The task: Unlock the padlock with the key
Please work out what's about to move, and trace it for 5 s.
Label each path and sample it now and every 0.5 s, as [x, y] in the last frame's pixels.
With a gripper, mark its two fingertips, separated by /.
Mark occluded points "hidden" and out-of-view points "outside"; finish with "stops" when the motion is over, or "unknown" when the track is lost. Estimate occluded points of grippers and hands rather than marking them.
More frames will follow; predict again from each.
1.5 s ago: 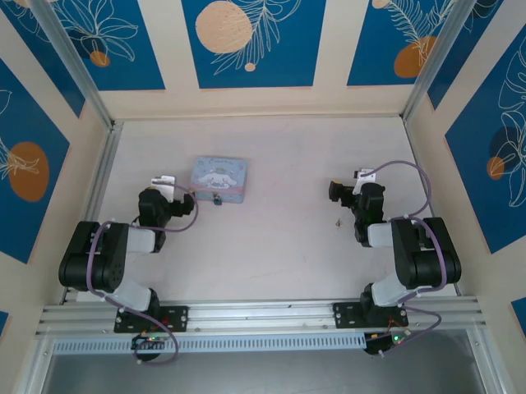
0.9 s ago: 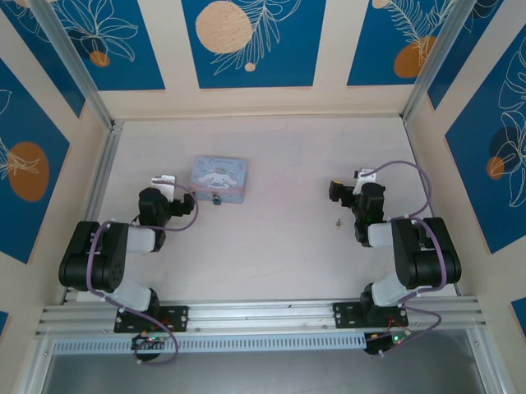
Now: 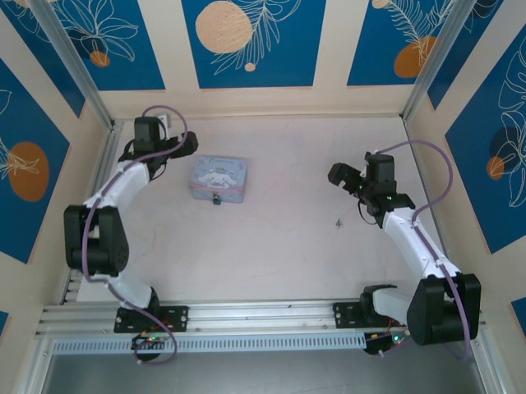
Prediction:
blue cartoon tin box: [219, 179] [241, 186] [263, 194] [269, 195] stops
small blue padlock: [217, 199] [239, 208] [261, 216] [267, 218] stops
robot's left gripper: [166, 146]/[192, 140] [208, 176]/[230, 167] [226, 190]/[249, 183] [214, 206]/[236, 197] [219, 214]/[242, 205] [227, 217]/[250, 209] [232, 220]/[255, 213] stops
robot's right gripper: [336, 171]/[361, 183] [318, 195]/[340, 207] [311, 192]/[332, 206] [330, 203]/[345, 214] [334, 218]/[348, 225] [340, 221]/[341, 221] [316, 232]/[316, 232] [331, 211]/[344, 218] [331, 218]/[343, 222] [335, 220]/[335, 220] [316, 229]/[317, 229]

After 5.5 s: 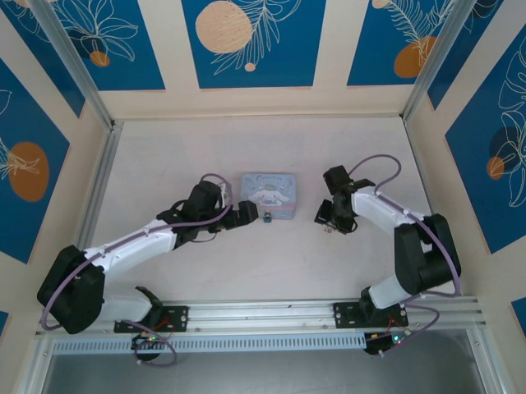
small metal keys on ring: [328, 230] [328, 230] [320, 240] [298, 261] [297, 263] [285, 264] [280, 265] [279, 265] [279, 264] hidden hidden
robot's right gripper: [321, 223]/[335, 228] [322, 227]/[333, 231] [320, 238]/[321, 239] [296, 251]/[312, 254] [295, 255]/[311, 259] [289, 258]/[293, 258] [284, 254]/[290, 254] [282, 256]/[295, 259] [275, 258]/[286, 261] [277, 262]/[288, 266] [279, 262]/[291, 268]

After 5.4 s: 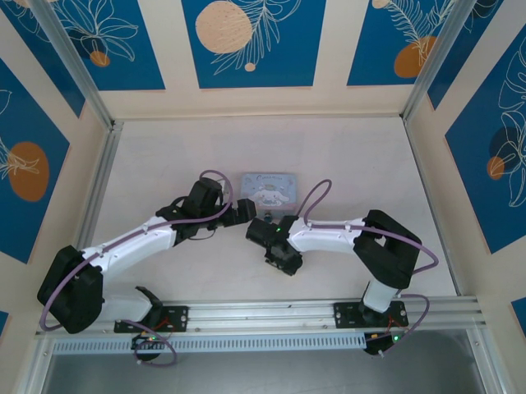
small metal keys on ring: hidden hidden hidden [284, 226] [279, 227] [279, 228] [278, 236] [276, 243] [275, 248] stops
robot's left gripper: [229, 217]/[253, 211] [228, 217]/[252, 211] [227, 212]/[250, 206] [253, 210]/[268, 203] [269, 210]/[279, 204] [277, 214]/[285, 210] [282, 214]/[282, 214] [280, 211]/[280, 211] [256, 206]/[273, 203] [232, 211]/[257, 205] [227, 211]/[251, 204]
robot's right gripper: [279, 262]/[288, 267] [283, 263]/[284, 264] [285, 241]/[285, 241] [285, 220]/[285, 220] [281, 223]/[281, 223] [281, 223]/[282, 223] [282, 223]/[282, 223] [293, 209]/[301, 213] [289, 231]/[300, 236] [274, 244]/[287, 243] [276, 246]/[280, 245]

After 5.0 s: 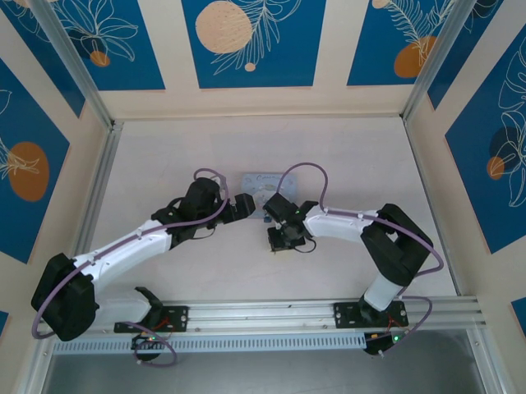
small metal keys on ring: [275, 248] [284, 237] [288, 227] [287, 223] [286, 219] [285, 218] [285, 218] [287, 217] [290, 208] [291, 204] [292, 204]
robot's left gripper: [227, 211]/[251, 204] [234, 213]/[256, 203] [255, 214]/[268, 203] [272, 220]/[281, 214] [279, 223]/[284, 219] [282, 222]/[286, 220] [283, 220]/[285, 219] [284, 219]/[284, 219] [282, 207]/[282, 207] [288, 205]/[288, 205] [290, 202]/[290, 202]
robot's right gripper: [277, 246]/[279, 245] [289, 233]/[290, 234] [293, 223]/[293, 223] [293, 222]/[293, 223] [291, 219]/[291, 219] [290, 217]/[290, 218] [290, 219]/[291, 219] [290, 218]/[292, 219] [305, 196]/[310, 204] [295, 194]/[298, 197] [294, 199]/[297, 202]

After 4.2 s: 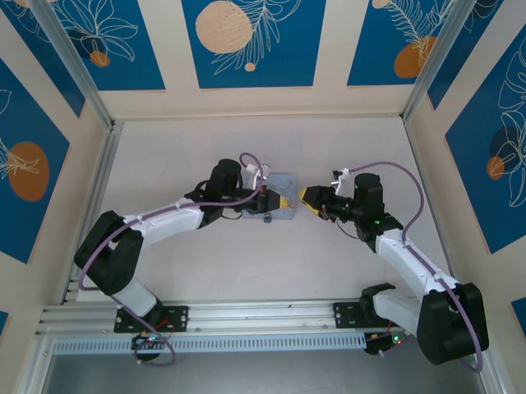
blue cartoon tin box: [269, 195] [269, 195] [269, 195] [269, 195] [269, 195] [270, 194] [272, 192] [274, 189] [278, 186] [281, 183] [285, 180]
small metal keys on ring: [291, 204] [292, 204] [293, 204] [293, 204] [293, 208] [295, 213] [300, 212] [304, 211] [305, 205] [304, 195] [303, 185]
robot's left gripper: [285, 204]/[285, 204] [289, 203]/[289, 203] [290, 202]/[290, 202] [291, 202]/[291, 202] [290, 202]/[290, 202] [260, 203]/[274, 198] [252, 231]/[272, 233] [259, 217]/[279, 220] [271, 207]/[289, 209] [285, 207]/[301, 208] [288, 204]/[304, 204]
robot's right gripper: [300, 194]/[304, 200] [295, 194]/[298, 198] [294, 200]/[297, 203] [295, 203]/[295, 204] [295, 204]/[295, 204] [303, 215]/[304, 215] [299, 221]/[299, 221] [305, 211]/[305, 212] [311, 208]/[312, 209] [313, 189]/[313, 190] [308, 179]/[308, 180]

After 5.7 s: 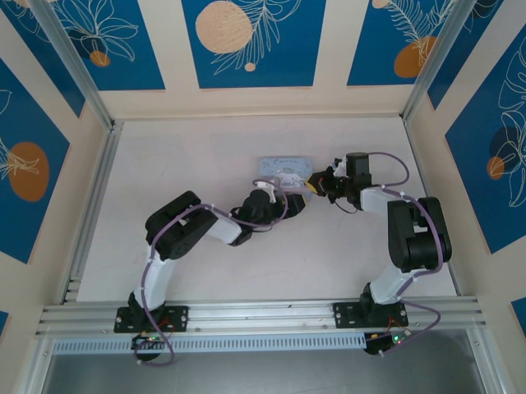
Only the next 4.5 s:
blue cartoon tin box: [286, 179] [286, 179] [286, 179] [285, 180] [278, 186] [270, 192] stops
small blue padlock: hidden hidden hidden hidden hidden hidden [268, 216] [273, 207] [274, 199] [275, 196]
small metal keys on ring: [302, 183] [302, 183] [302, 183] [301, 186] [295, 201] [290, 217] [287, 224] [289, 218] [288, 212] [287, 205]
robot's left gripper: [292, 204]/[305, 200] [290, 204]/[300, 199] [289, 203]/[295, 200] [290, 201]/[292, 200] [291, 202]/[292, 202] [270, 213]/[271, 212] [265, 215]/[266, 214] [271, 204]/[271, 203] [270, 195]/[270, 195] [272, 194]/[272, 194]
robot's right gripper: [307, 181]/[307, 182] [307, 181]/[307, 182] [306, 182]/[306, 182] [305, 181]/[306, 182] [305, 181]/[305, 181] [294, 210]/[294, 210] [290, 223]/[290, 224] [292, 217]/[292, 217] [294, 210]/[294, 210] [290, 202]/[290, 203]

